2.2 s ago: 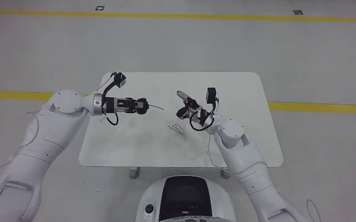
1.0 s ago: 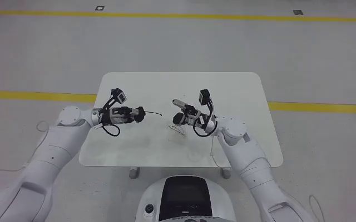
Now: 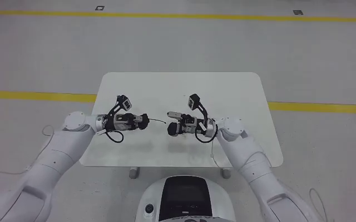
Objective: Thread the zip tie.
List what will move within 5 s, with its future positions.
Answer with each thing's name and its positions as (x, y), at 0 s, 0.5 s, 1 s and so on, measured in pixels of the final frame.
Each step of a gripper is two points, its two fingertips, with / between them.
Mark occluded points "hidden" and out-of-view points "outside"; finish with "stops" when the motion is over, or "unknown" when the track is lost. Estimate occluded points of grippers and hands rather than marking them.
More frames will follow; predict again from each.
black zip tie: (154, 119) (154, 120) (155, 119) (155, 119) (155, 119) (155, 119) (155, 119) (155, 121) (156, 122) (155, 124) (154, 127)
robot's left gripper: (149, 120)/(149, 120) (149, 120)/(149, 120) (150, 120)/(149, 120) (150, 120)/(149, 120) (150, 120)/(149, 120) (150, 120)/(149, 120) (150, 120)/(149, 120) (150, 129)/(141, 110) (154, 134)/(145, 116) (158, 138)/(150, 121) (159, 137)/(152, 123)
robot's right gripper: (169, 112)/(168, 130) (173, 109)/(169, 127) (168, 115)/(166, 123) (167, 119)/(166, 121) (166, 119)/(166, 121) (166, 119)/(166, 120) (166, 120)/(166, 120) (167, 119)/(167, 119) (167, 120)/(167, 120) (164, 122)/(164, 122) (162, 124)/(162, 124)

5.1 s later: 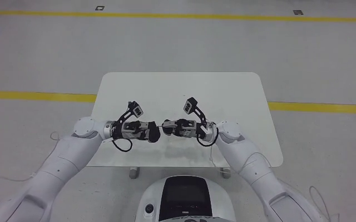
black zip tie: (154, 127) (151, 129) (150, 130) (150, 130) (150, 130) (148, 130) (144, 120) (144, 117) (143, 115) (141, 114) (139, 113)
robot's left gripper: (159, 136)/(153, 124) (159, 132)/(156, 127) (158, 131)/(157, 128) (158, 131)/(158, 129) (158, 131)/(158, 130) (157, 129)/(157, 129) (154, 120)/(154, 119) (150, 115)/(150, 115) (152, 114)/(152, 113) (149, 114)/(149, 114) (148, 112)/(148, 112)
robot's right gripper: (162, 125)/(162, 125) (161, 127)/(161, 128) (160, 129)/(160, 129) (159, 129)/(159, 129) (159, 129)/(159, 129) (170, 116)/(166, 133) stops

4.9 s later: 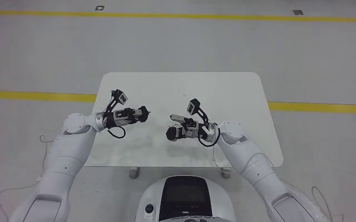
robot's right gripper: (172, 115)/(167, 134) (172, 115)/(167, 134) (164, 116)/(176, 130) (162, 115)/(179, 126) (162, 123)/(185, 128) (162, 127)/(188, 123) (163, 133)/(189, 125) (161, 137)/(185, 125) (160, 139)/(183, 124) (167, 133)/(177, 127) (173, 130)/(174, 130)

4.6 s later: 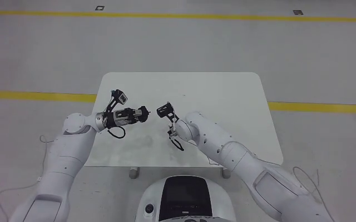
robot's right gripper: (170, 131)/(175, 128) (173, 131)/(173, 131) (170, 136)/(170, 136) (168, 135)/(169, 134) (169, 134)/(172, 132) (170, 134)/(173, 132) (170, 135)/(174, 132) (170, 132)/(175, 129) (172, 132)/(177, 130) (175, 132)/(175, 132) (172, 130)/(172, 129)

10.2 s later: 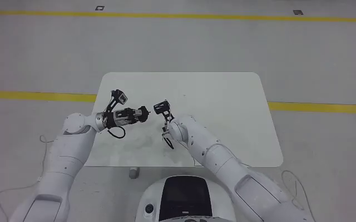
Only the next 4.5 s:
black zip tie: (167, 128) (170, 128) (169, 127) (158, 122) (161, 119) (162, 112) (159, 109) (157, 107) (155, 105) (154, 103)
robot's right gripper: (167, 125)/(168, 125) (170, 128)/(170, 128) (167, 126)/(168, 126) (156, 121)/(156, 120) (159, 117)/(160, 117) (157, 109)/(158, 109) (156, 106)/(157, 106) (153, 102)/(154, 102) (151, 103)/(151, 102) (150, 102)/(151, 102)

